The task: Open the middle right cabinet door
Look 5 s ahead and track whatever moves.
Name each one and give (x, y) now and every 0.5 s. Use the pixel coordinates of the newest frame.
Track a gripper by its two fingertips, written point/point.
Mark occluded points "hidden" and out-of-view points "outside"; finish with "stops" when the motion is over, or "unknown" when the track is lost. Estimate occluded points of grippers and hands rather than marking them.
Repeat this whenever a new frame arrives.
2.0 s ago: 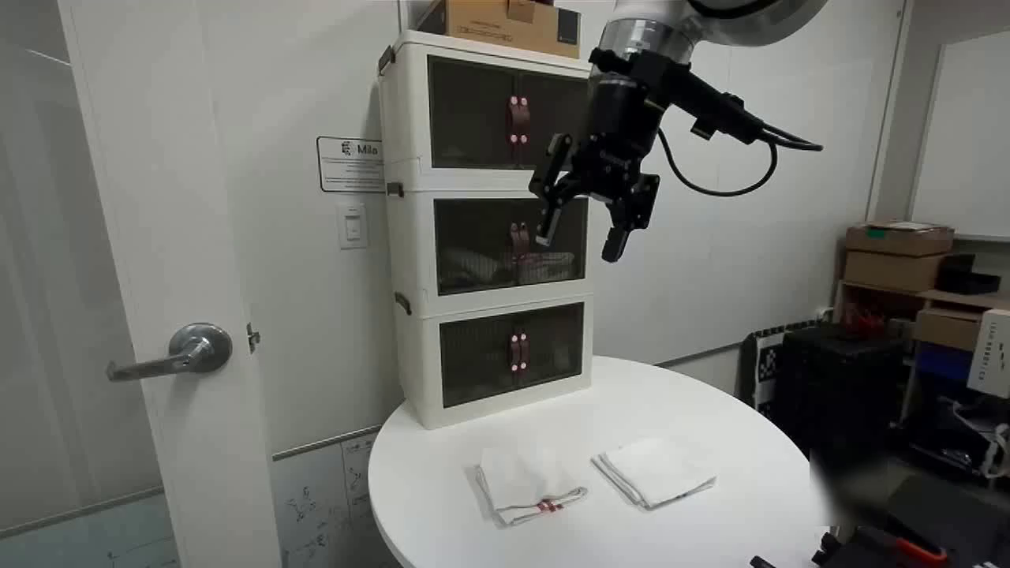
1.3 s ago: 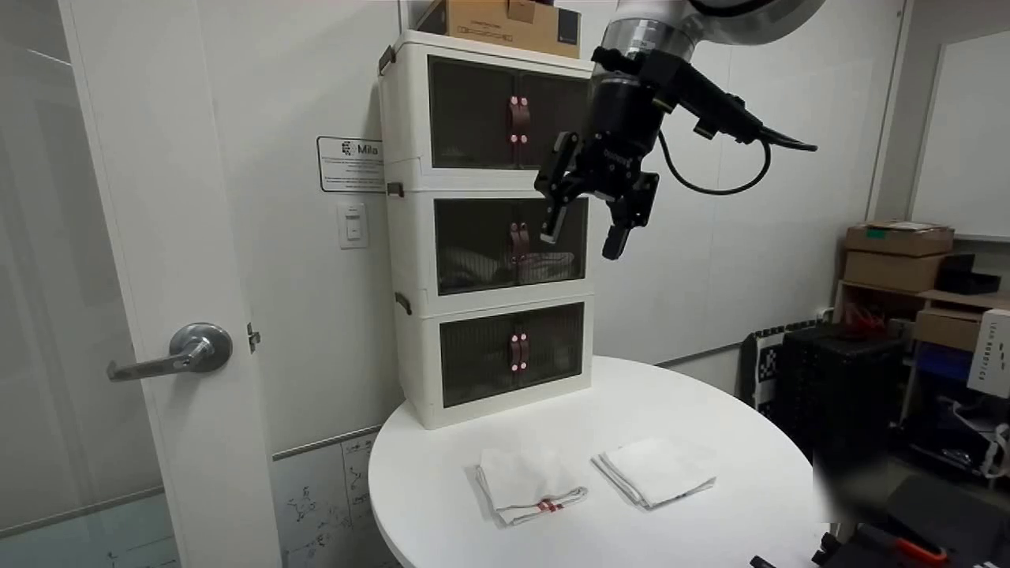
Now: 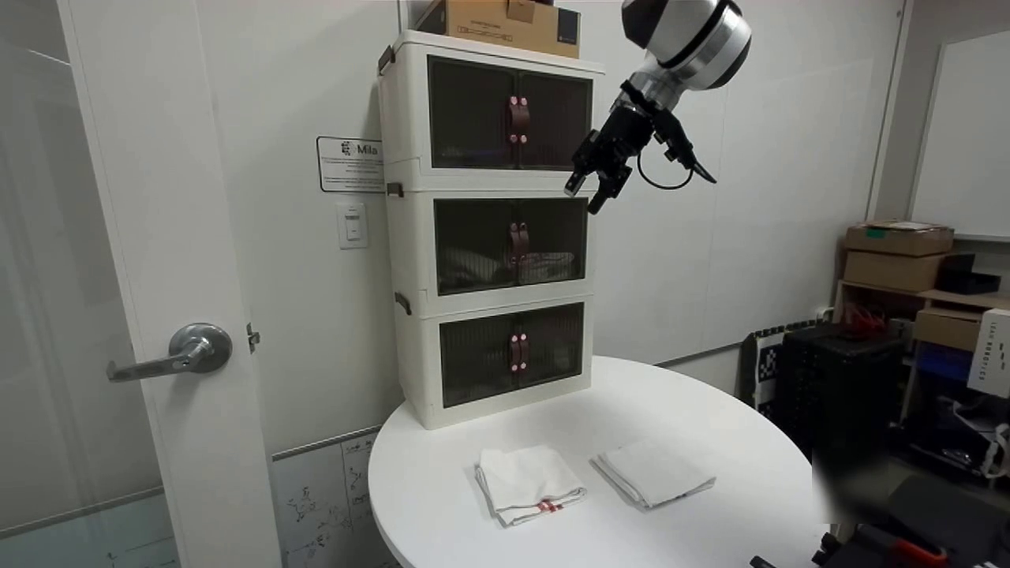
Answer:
gripper: (591, 214)/(569, 198) (589, 217)/(568, 202) (585, 211)/(564, 198) (576, 206)/(559, 193) (570, 222)/(553, 208) (541, 240)/(523, 229) (538, 245)/(522, 242) (529, 242)/(512, 240) (511, 248)/(495, 246) (519, 245)/(503, 243) (539, 242)/(523, 240)

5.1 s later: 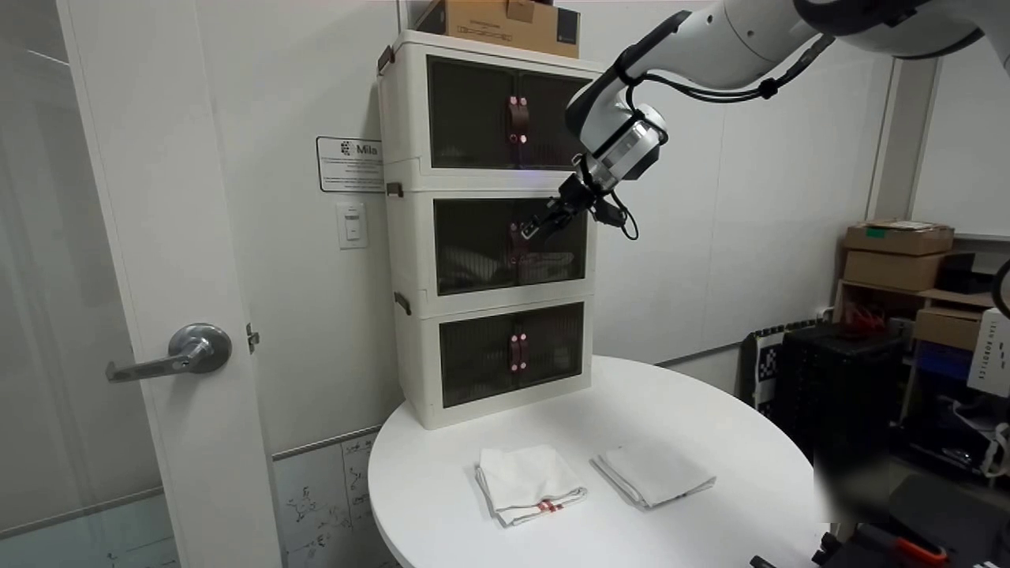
gripper: (542, 241)/(525, 239) (529, 241)/(513, 238) (523, 250)/(509, 248) (523, 250)/(513, 249) (540, 254)/(534, 246) (556, 243)/(541, 230) (572, 202)/(547, 186) (583, 191)/(549, 174) (591, 183)/(551, 171) (582, 200)/(543, 192) (576, 210)/(538, 204)

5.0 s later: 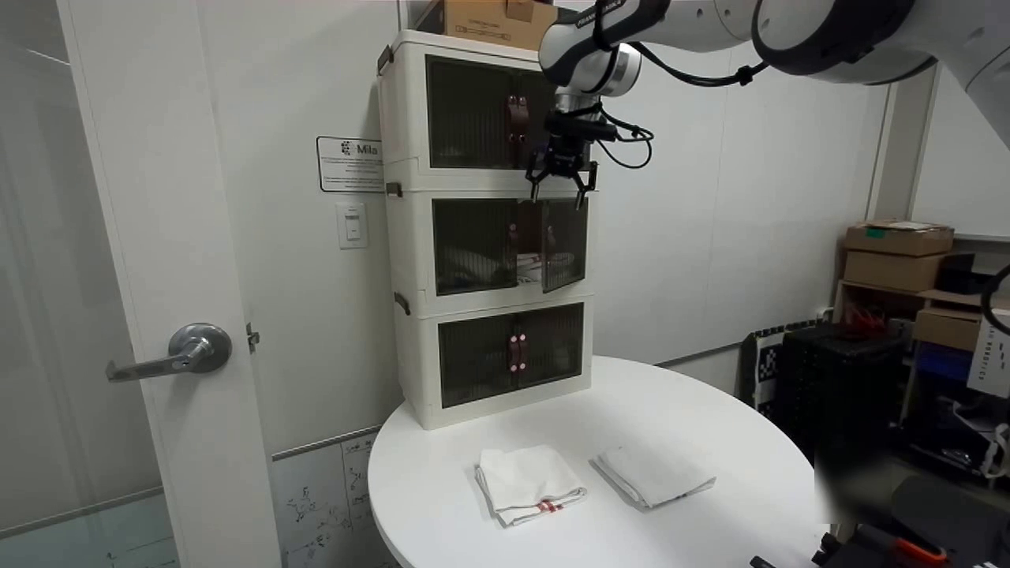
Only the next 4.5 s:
translucent cabinet door with brown handle: (565, 243) (575, 244) (593, 245) (612, 244) (620, 243) stops
gripper: (576, 210)/(538, 204) (601, 213)/(563, 211) (635, 206)/(595, 207) (660, 207)/(624, 212) (678, 199)/(647, 209) (647, 187)/(616, 190) (611, 146)/(580, 139) (567, 184)/(534, 180) (584, 202)/(549, 199) (617, 223)/(582, 222)

